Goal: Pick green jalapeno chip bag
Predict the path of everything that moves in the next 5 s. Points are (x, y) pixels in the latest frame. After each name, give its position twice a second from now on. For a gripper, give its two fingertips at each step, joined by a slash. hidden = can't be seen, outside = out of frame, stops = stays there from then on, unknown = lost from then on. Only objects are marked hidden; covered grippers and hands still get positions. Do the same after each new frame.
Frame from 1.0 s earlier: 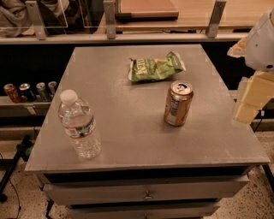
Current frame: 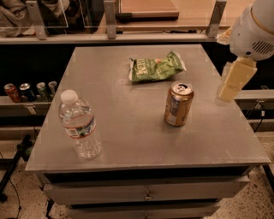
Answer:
green jalapeno chip bag: (156, 68) (156, 68) (156, 68) (156, 68) (156, 68) (156, 69) (155, 69) (154, 69) (146, 71) (148, 69) (154, 63)
robot gripper with yellow fingers: (222, 105)/(219, 94) (212, 91)/(210, 81) (205, 80)/(205, 70) (195, 80)/(195, 71) (185, 81)/(185, 71) (175, 81)/(176, 72) (169, 82)/(171, 72) (162, 83)/(165, 72) (160, 79)/(161, 74) (162, 72)/(163, 69) (168, 59)/(169, 56)

